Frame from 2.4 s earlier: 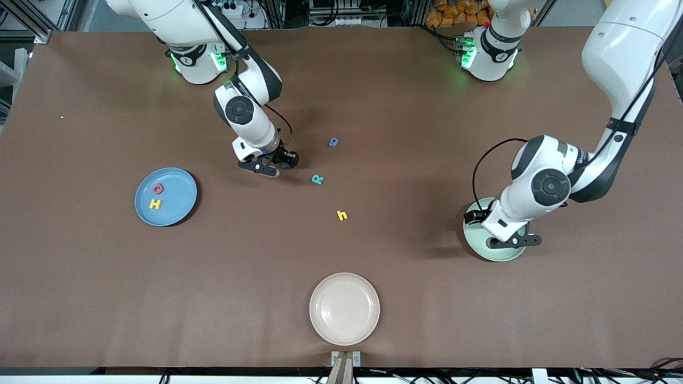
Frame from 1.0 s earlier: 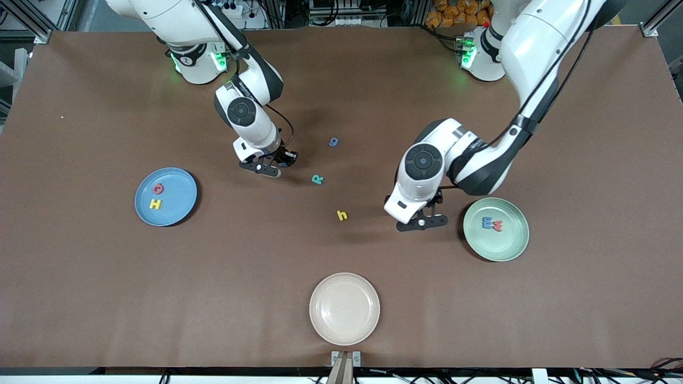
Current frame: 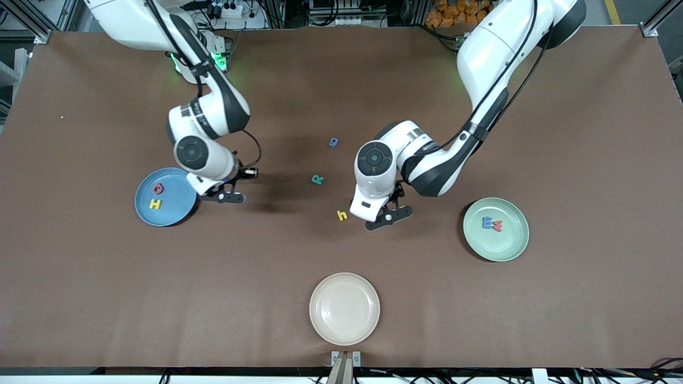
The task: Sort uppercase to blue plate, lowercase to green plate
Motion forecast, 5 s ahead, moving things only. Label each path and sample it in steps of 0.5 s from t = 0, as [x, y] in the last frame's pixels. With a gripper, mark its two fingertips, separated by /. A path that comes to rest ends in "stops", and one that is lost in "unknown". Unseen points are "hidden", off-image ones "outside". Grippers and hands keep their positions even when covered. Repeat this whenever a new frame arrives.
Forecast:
robot's left gripper: [363, 211]/[390, 200] [347, 213]/[372, 203] [341, 215]/[363, 207] [336, 218]/[357, 211] [335, 219]/[354, 213] [336, 218]/[352, 212] [342, 218]/[349, 215] [357, 226]/[364, 223] [388, 222]/[396, 219] [429, 227]/[438, 224] [476, 227]/[486, 227]
robot's right gripper: [237, 176]/[247, 177] [193, 192]/[203, 191] [161, 194]/[172, 192] [165, 192]/[175, 190] [161, 189]/[176, 186] [161, 185]/[181, 181] [182, 181]/[202, 179] [225, 172]/[246, 174] [263, 168]/[282, 172] [288, 171]/[306, 178] [310, 173]/[326, 181]

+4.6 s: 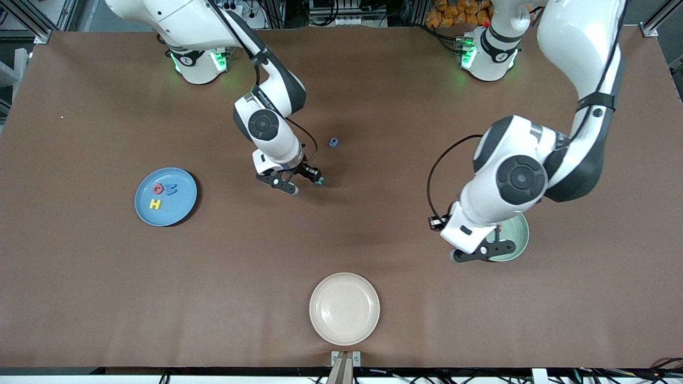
robot's left gripper: [441, 228]/[451, 226] [487, 226]/[496, 227] [514, 216]/[523, 218] [518, 212]/[526, 216] [510, 216]/[518, 219] [498, 220]/[513, 226] [493, 218]/[523, 228] [481, 200]/[516, 209] [440, 185]/[474, 190] [408, 169]/[442, 171] [385, 162]/[417, 162]
robot's right gripper: [296, 172]/[313, 179] [310, 175]/[327, 183] [308, 178]/[324, 186] [308, 179]/[323, 186] [312, 181]/[321, 185] [307, 184]/[316, 188] [284, 193]/[294, 196] [242, 204]/[254, 204] [193, 215]/[204, 213] [171, 205]/[181, 202] [176, 196]/[186, 192]

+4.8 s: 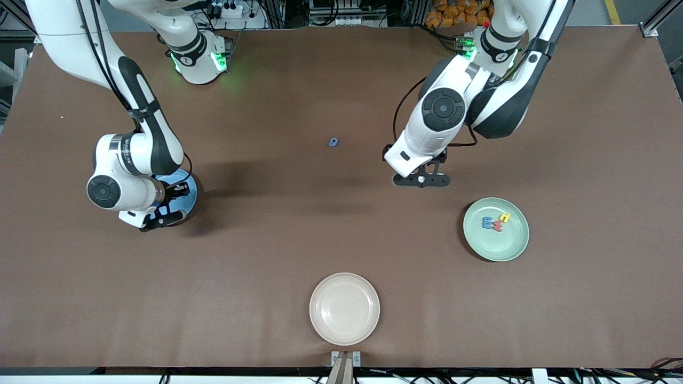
robot's left gripper: [393, 162]/[426, 162] [362, 153]/[393, 154] [335, 137]/[364, 143] [327, 134]/[353, 144] [325, 134]/[349, 145] [324, 131]/[347, 142] [324, 130]/[346, 141] [325, 135]/[345, 145] [325, 137]/[343, 146] [330, 141]/[338, 145] [333, 144]/[339, 147]
robot's right gripper: [174, 197]/[185, 193] [177, 196]/[189, 192] [171, 198]/[188, 192] [153, 196]/[172, 190] [121, 194]/[144, 188] [88, 186]/[117, 180] [50, 177]/[91, 173] [35, 160]/[78, 159] [32, 150]/[77, 151] stops

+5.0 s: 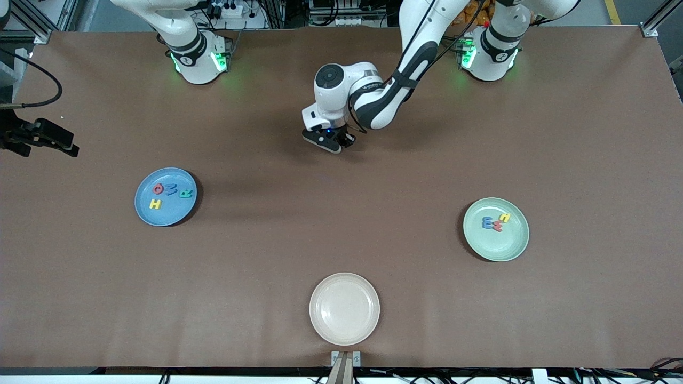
robot's left gripper: [333, 144]/[339, 147] [355, 165]/[363, 167] [428, 189]/[437, 191] [476, 190]/[485, 193] [486, 196]/[496, 198] [481, 204]/[490, 206] [486, 205]/[494, 208] [484, 206]/[498, 210] [488, 208]/[521, 217] [507, 178]/[547, 185] [553, 154]/[600, 159]

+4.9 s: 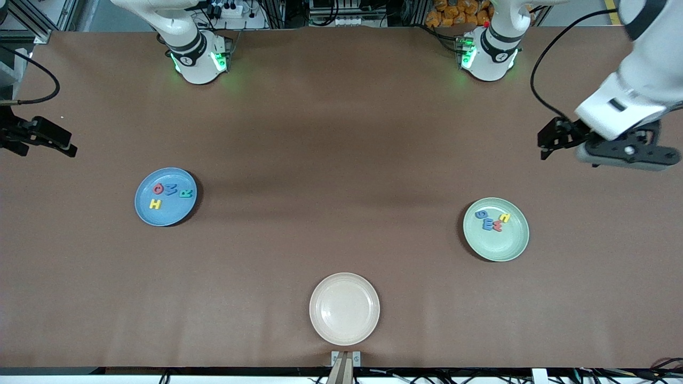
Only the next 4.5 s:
robot's left gripper: [544, 157]/[591, 163] [605, 133]/[654, 134] [606, 127]/[655, 128] [585, 135]/[631, 134] [581, 138]/[626, 135] stops

